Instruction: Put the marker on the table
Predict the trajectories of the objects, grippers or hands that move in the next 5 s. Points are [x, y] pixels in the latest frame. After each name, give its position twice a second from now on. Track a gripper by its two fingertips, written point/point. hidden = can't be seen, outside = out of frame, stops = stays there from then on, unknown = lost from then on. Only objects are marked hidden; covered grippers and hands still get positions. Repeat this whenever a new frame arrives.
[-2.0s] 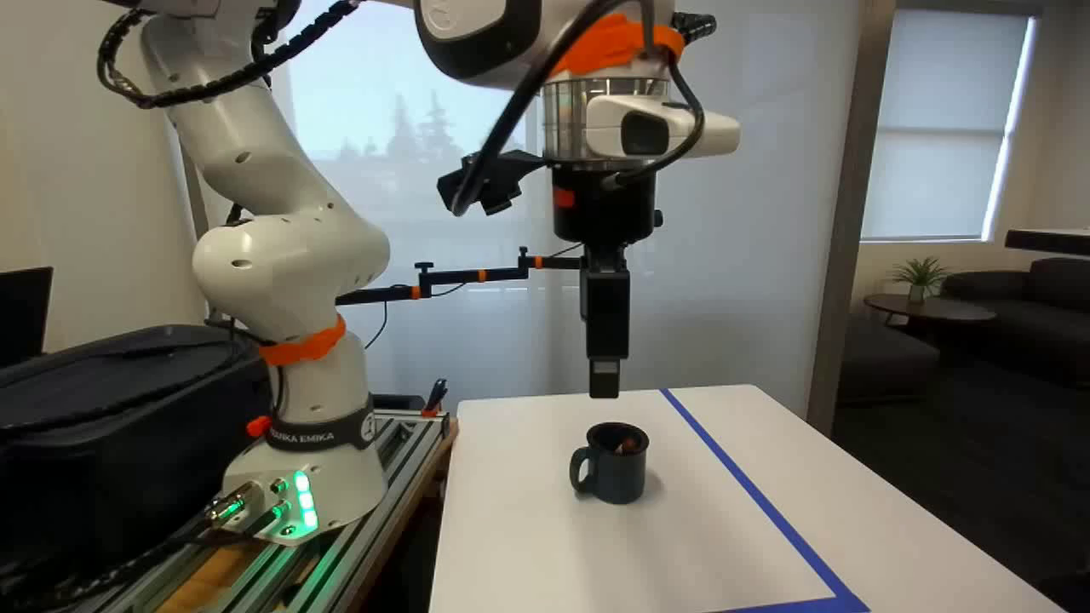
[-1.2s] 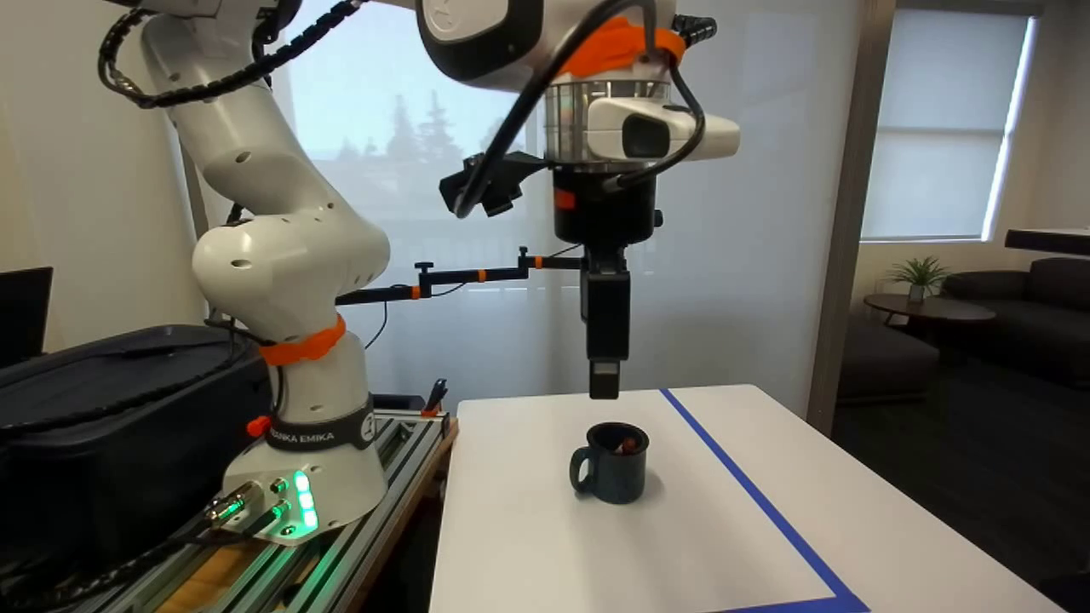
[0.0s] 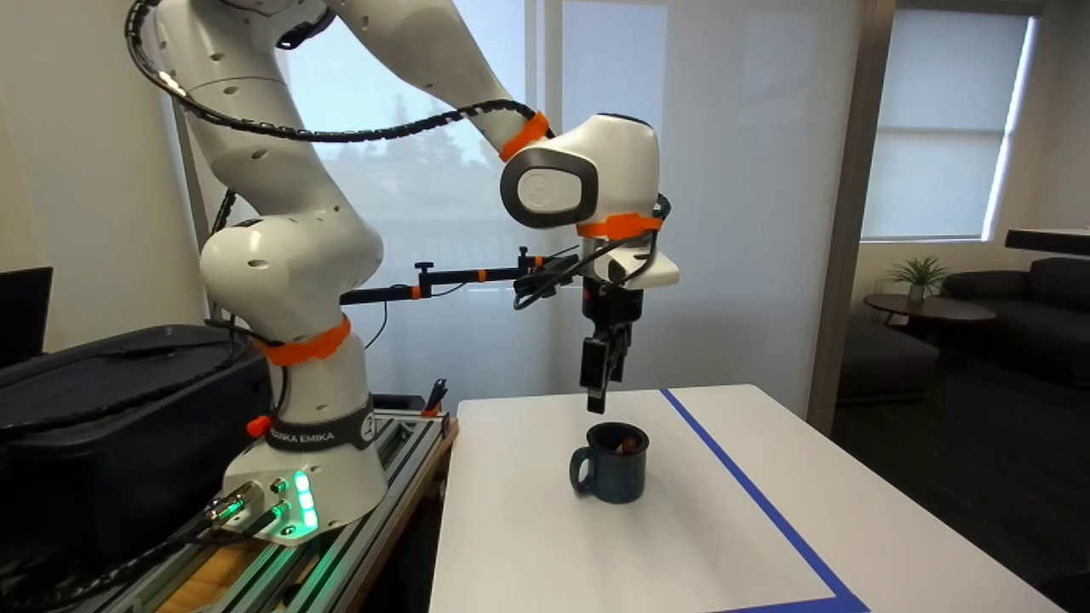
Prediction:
gripper: [597, 412]/[613, 383] [590, 412]/[602, 385] [600, 416]/[617, 387] [603, 427]/[628, 398] [602, 432]/[627, 404] [617, 438]/[644, 411] [607, 425]/[639, 402] [594, 411]/[632, 391] [582, 424]/[623, 405] [600, 442]/[641, 419] [627, 442]/[645, 431]

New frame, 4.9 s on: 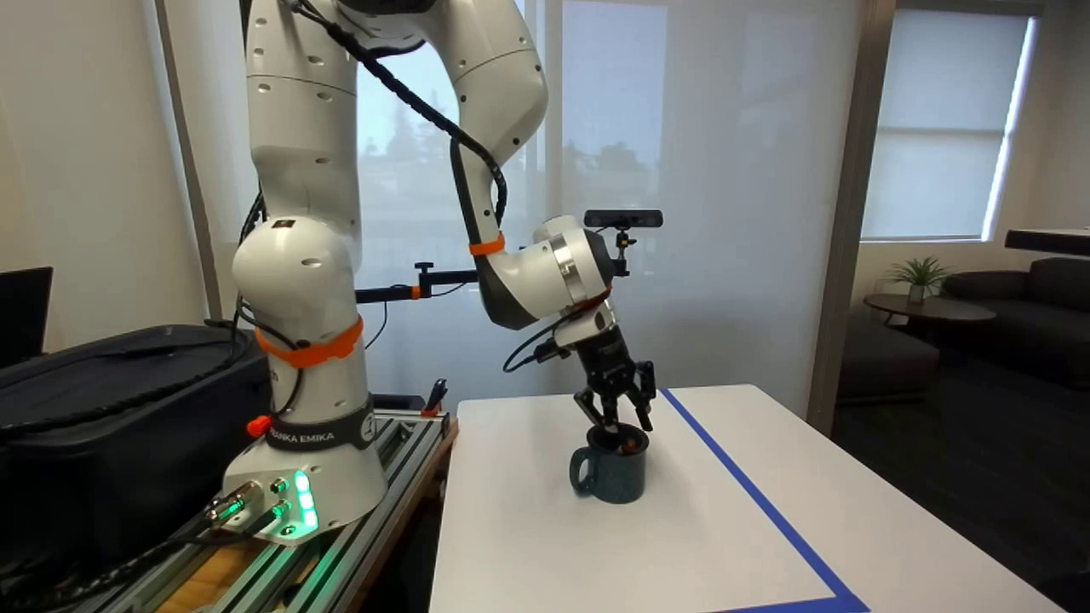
red-capped marker: [615, 463] [615, 463] [617, 463] [611, 455] [607, 445] [618, 436] [637, 425] [661, 425] [652, 457] [635, 497] [625, 533]
gripper: [624, 442]/[647, 428] [620, 447]/[642, 433] [628, 446]/[637, 440] [620, 438]/[628, 433] [613, 435]/[622, 430] [625, 421]/[634, 415] [645, 412]/[654, 406] [663, 417]/[674, 411] [653, 458]/[666, 453] [633, 501]/[646, 499] [621, 541]/[639, 540]

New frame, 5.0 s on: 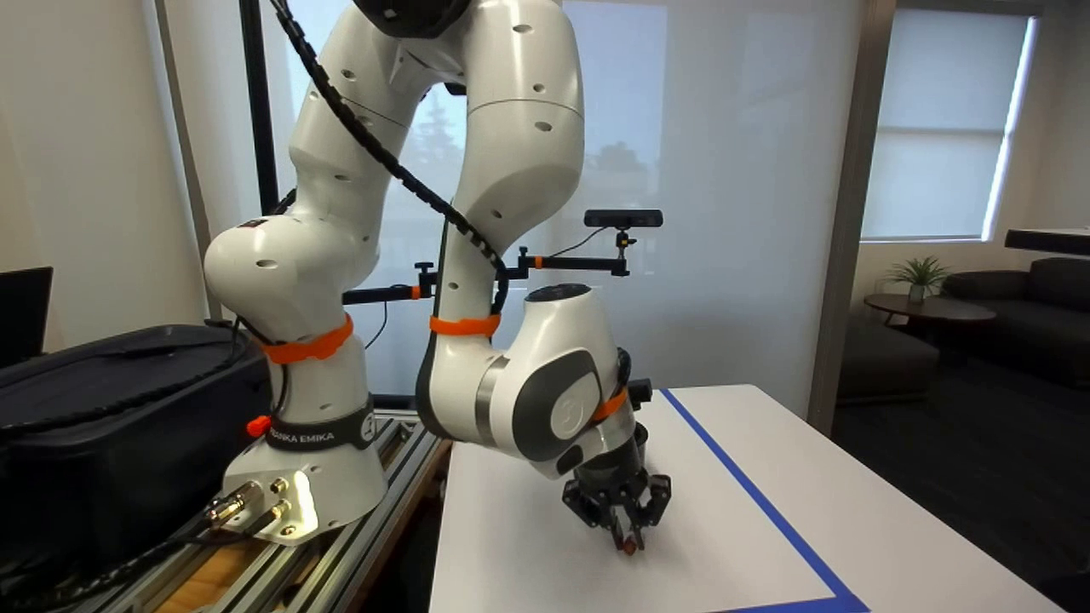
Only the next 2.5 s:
red-capped marker: [625, 533] [645, 552] stops
gripper: [621, 541]/[639, 540] [610, 532]/[664, 528] [596, 488]/[654, 472] [566, 493]/[616, 463] [592, 496]/[621, 455] [624, 469]/[637, 427]

